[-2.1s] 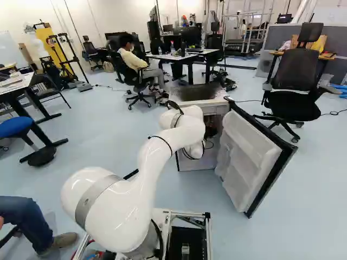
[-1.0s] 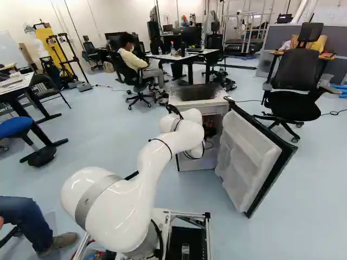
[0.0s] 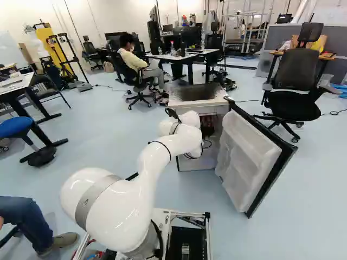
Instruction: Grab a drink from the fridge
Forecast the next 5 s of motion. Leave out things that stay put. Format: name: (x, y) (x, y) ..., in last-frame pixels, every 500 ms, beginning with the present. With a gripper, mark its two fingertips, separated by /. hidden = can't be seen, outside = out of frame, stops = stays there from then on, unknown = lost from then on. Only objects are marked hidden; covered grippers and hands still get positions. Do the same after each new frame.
red soda can: (207, 121) (207, 121) (206, 121) (206, 120) (206, 121) (206, 122) (206, 123) (206, 124) (205, 127) (204, 128) (203, 129)
black robot gripper: (200, 120)/(213, 121) (202, 120)/(211, 121) (203, 120)/(210, 121) (202, 120)/(210, 121) (202, 120)/(210, 121) (202, 121)/(210, 122) (202, 122)/(210, 124) (202, 124)/(210, 125) (202, 126)/(209, 127) (200, 128)/(209, 129) (199, 129)/(207, 130)

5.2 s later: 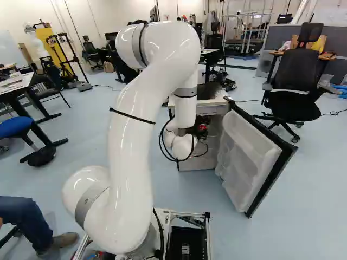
red soda can: (202, 129) (201, 128) (199, 125) (198, 121) (198, 117) (198, 112) (198, 106) (198, 101) (198, 96) (198, 94) (198, 92)
black robot gripper: (198, 129)/(207, 131) (196, 128)/(205, 129) (194, 125)/(204, 126) (193, 121)/(203, 122) (193, 117)/(203, 118) (193, 112)/(203, 114) (193, 107)/(204, 108) (193, 101)/(204, 102) (193, 97)/(204, 98) (194, 94)/(204, 95) (194, 92)/(203, 93)

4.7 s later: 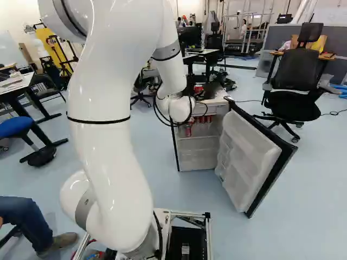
black robot gripper: (194, 93)/(203, 94) (194, 91)/(203, 93) (194, 91)/(203, 92) (194, 91)/(203, 92) (191, 91)/(206, 92) (189, 91)/(209, 93) (190, 93)/(211, 94) (198, 94)/(218, 96) (207, 95)/(227, 98) (217, 96)/(237, 100) (229, 97)/(248, 102)

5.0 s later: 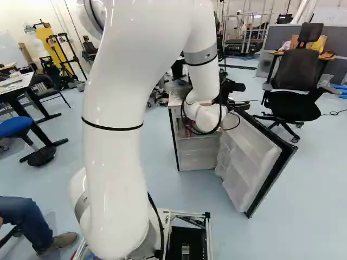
black fridge door with white lining: (253, 158) (253, 158) (253, 158) (253, 158) (253, 158) (253, 158) (253, 158) (253, 158) (252, 158) (242, 161) (227, 160)
black robot gripper: (229, 97)/(248, 102) (240, 97)/(260, 101) (251, 96)/(271, 101) (262, 96)/(282, 100) (267, 99)/(287, 107) (272, 102)/(291, 113) (274, 103)/(290, 115) (275, 104)/(290, 118) (275, 106)/(288, 121) (275, 109)/(285, 125) (271, 112)/(279, 129)

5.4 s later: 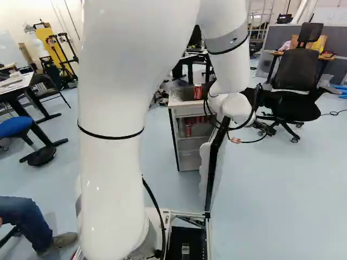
black fridge door with white lining: (215, 159) (208, 155) (204, 151) (203, 148) (202, 146) stops
black robot gripper: (268, 114)/(274, 132) (261, 116)/(266, 136) (253, 119)/(257, 139) (243, 117)/(251, 136) (233, 116)/(244, 132) (223, 114)/(238, 129) (217, 113)/(234, 126) (211, 111)/(229, 123) (205, 108)/(224, 119) (201, 104)/(220, 113) (197, 101)/(217, 108)

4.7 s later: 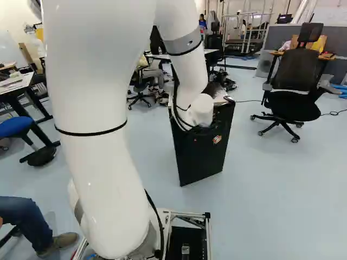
black robot gripper: (199, 103)/(219, 111) (196, 100)/(215, 107) (194, 98)/(213, 104) (192, 97)/(211, 103) (192, 97)/(211, 103) (192, 96)/(211, 102) (191, 96)/(210, 102) (191, 96)/(209, 102) (189, 98)/(208, 104) (188, 99)/(207, 105) (186, 100)/(206, 105)

